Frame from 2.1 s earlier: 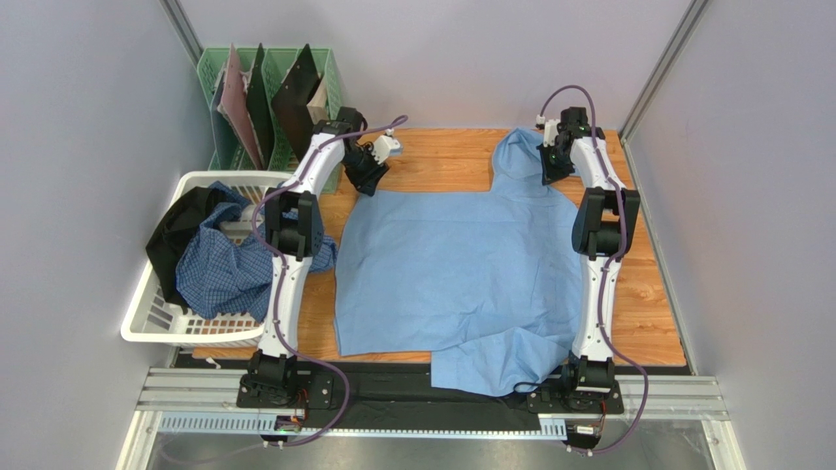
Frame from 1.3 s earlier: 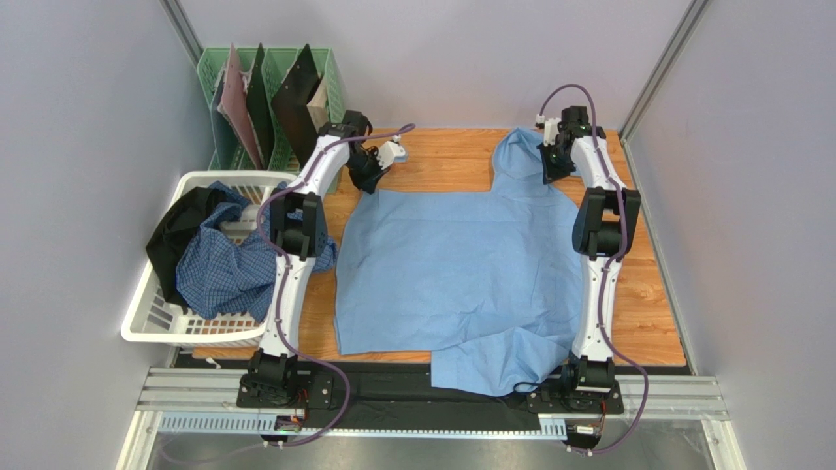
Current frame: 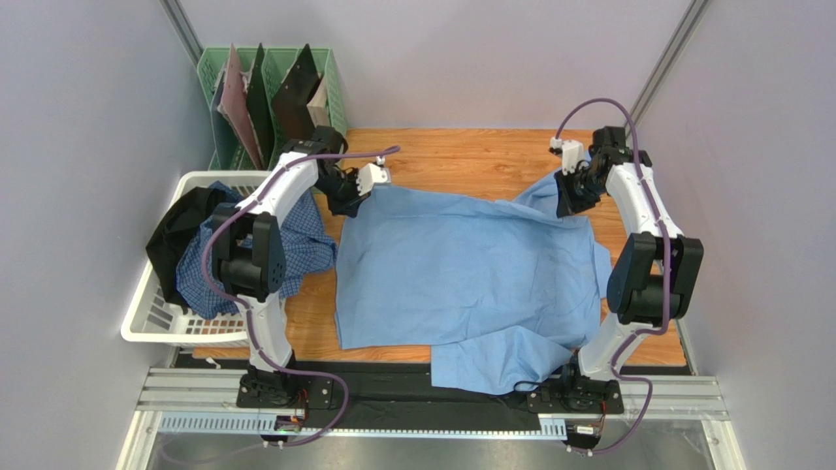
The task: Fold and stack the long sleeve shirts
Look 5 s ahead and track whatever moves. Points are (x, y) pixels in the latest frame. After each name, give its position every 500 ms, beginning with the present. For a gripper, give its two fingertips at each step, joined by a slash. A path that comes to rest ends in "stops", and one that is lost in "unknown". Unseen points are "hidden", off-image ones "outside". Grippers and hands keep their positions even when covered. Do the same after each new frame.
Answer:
robot's left gripper: (356, 217)/(356, 217) (359, 210)/(361, 219) (367, 213)/(369, 222) (364, 227)/(367, 240) (366, 226)/(371, 247) (365, 220)/(369, 238) (366, 226)/(368, 238) (365, 231)/(365, 231) (361, 230)/(361, 230) (371, 207)/(374, 219) (378, 220)/(384, 235)
robot's right gripper: (559, 214)/(559, 214) (560, 249)/(560, 249) (563, 239)/(563, 239) (561, 247)/(574, 239) (555, 251)/(571, 247) (565, 256)/(576, 254) (567, 256)/(568, 256) (578, 248)/(578, 248) (579, 263)/(581, 263) (566, 238)/(576, 236) (562, 211)/(582, 210)

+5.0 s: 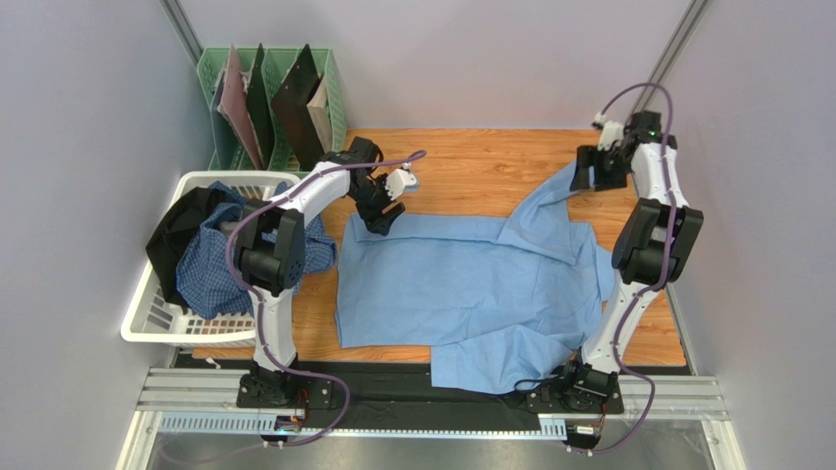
robot's left gripper: (379, 216)/(387, 234) (384, 203)/(394, 223) (381, 200)/(392, 221) (382, 177)/(397, 204) (416, 181)/(421, 225) (488, 219)/(490, 254) (515, 248)/(515, 248) (496, 322)/(496, 322) (503, 350)/(503, 350) (463, 235)/(463, 235) (416, 248)/(416, 248)
robot's right gripper: (571, 192)/(594, 191) (588, 178)/(615, 184) (591, 171)/(592, 171) (579, 119)/(579, 119) (529, 221)/(529, 221) (526, 250)/(526, 250) (526, 251)/(526, 251) (538, 258)/(574, 225) (551, 240)/(591, 213) (562, 216)/(588, 207) (555, 253)/(569, 252)

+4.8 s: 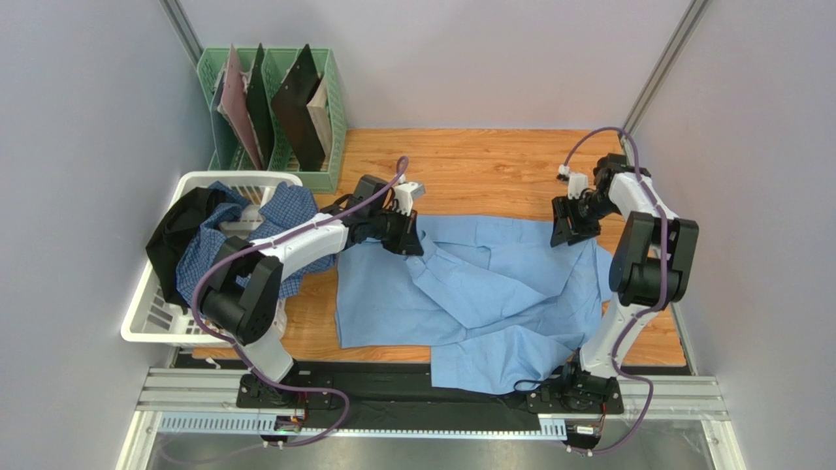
light blue long sleeve shirt: (478, 292) (478, 292) (478, 292) (479, 286) (482, 265) (482, 264) (486, 252) (486, 237) (486, 236) (486, 236) (486, 229)
robot's left gripper: (423, 252)/(423, 252) (402, 228)/(402, 228) (369, 230)/(383, 237) (374, 243)/(382, 248) (373, 197)/(381, 201) (376, 249)/(384, 255) (369, 227)/(372, 228) (363, 232)/(371, 239) (381, 273)/(389, 281) (361, 243)/(371, 249) (365, 238)/(375, 246)
robot's right gripper: (553, 244)/(568, 243) (560, 246)/(574, 245) (567, 238)/(581, 234) (561, 246)/(573, 243) (561, 201)/(580, 196) (569, 239)/(583, 235) (562, 236)/(574, 234) (568, 239)/(584, 232) (494, 302)/(497, 272) (464, 326)/(457, 302) (473, 272)/(473, 272)

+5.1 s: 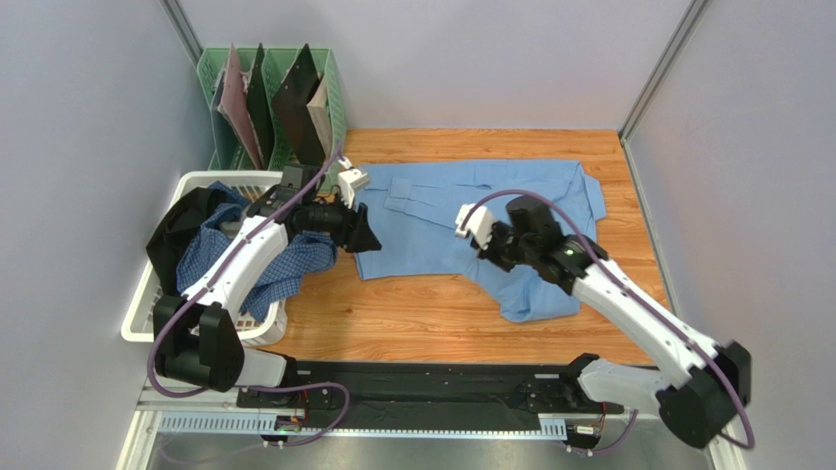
light blue long sleeve shirt: (486, 227) (486, 226) (483, 223) (479, 219) (477, 222) (481, 216) (487, 207) (483, 198) (480, 197) (475, 200) (472, 205)
robot's left gripper: (372, 237)/(382, 247) (427, 224)/(435, 243) (392, 256)/(394, 272) (369, 270)/(369, 279) (365, 284)/(365, 284) (363, 256)/(363, 256) (364, 236)/(364, 236) (362, 227)/(362, 227) (359, 226)/(359, 226) (356, 217)/(356, 217) (350, 205)/(360, 216)
robot's right gripper: (479, 254)/(479, 254) (539, 234)/(539, 234) (555, 204)/(555, 204) (582, 191)/(582, 191) (593, 229)/(593, 229) (576, 179)/(576, 179) (545, 105)/(545, 105) (501, 66)/(501, 66) (490, 66)/(490, 66) (469, 85)/(471, 82) (514, 133)/(540, 108)

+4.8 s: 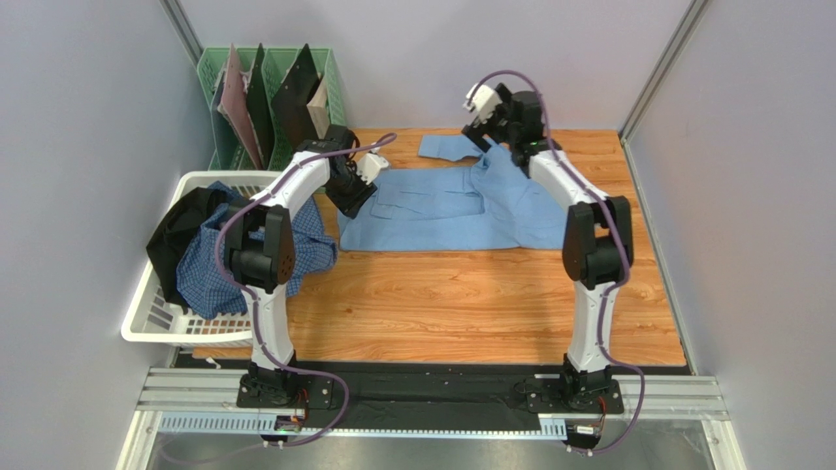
light blue long sleeve shirt: (472, 205) (472, 205) (471, 205) (470, 205) (472, 234) (488, 254) stops
robot's left gripper: (347, 208)/(356, 218) (364, 225)/(373, 236) (357, 232)/(368, 243) (357, 236)/(358, 237) (352, 258)/(352, 258) (355, 275)/(357, 280) (376, 227)/(386, 247) (373, 211)/(386, 235) (369, 221)/(382, 244) (366, 213)/(382, 236) (391, 158)/(411, 177)
robot's right gripper: (476, 130)/(499, 103) (563, 203)/(579, 195) (568, 240)/(582, 237) (576, 245)/(576, 245) (582, 281)/(582, 281) (602, 307)/(609, 306) (597, 217)/(616, 213) (503, 168)/(523, 162) (488, 171)/(508, 163) (497, 174)/(497, 174) (502, 157)/(502, 157)

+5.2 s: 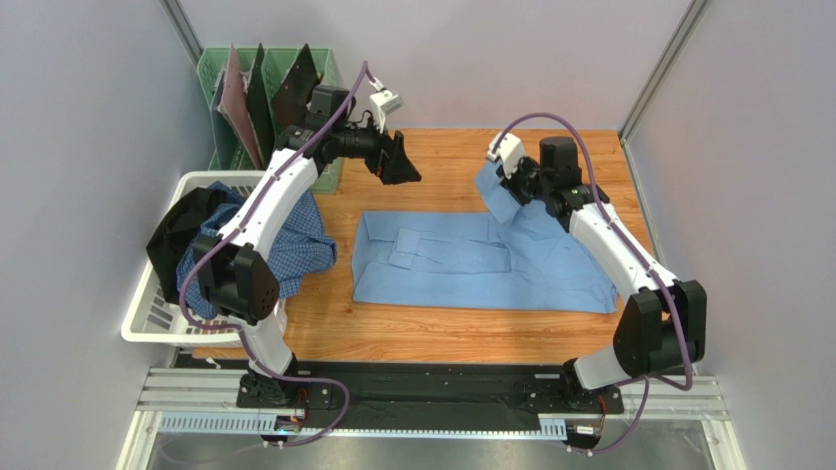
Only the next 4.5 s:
robot's left gripper: (407, 159)/(421, 177) (450, 202)/(454, 219) (465, 207)/(467, 231) (476, 221)/(474, 239) (479, 185)/(479, 185) (484, 155)/(484, 155) (437, 231)/(437, 231) (420, 236)/(416, 241) (387, 202)/(380, 225) (381, 204)/(383, 223)
robot's right gripper: (503, 183)/(503, 183) (498, 233)/(498, 233) (496, 232)/(496, 232) (496, 233)/(496, 233) (505, 248)/(523, 213) (553, 252)/(587, 232) (569, 265)/(597, 252) (571, 271)/(585, 264) (562, 273)/(572, 269) (566, 236)/(572, 234)

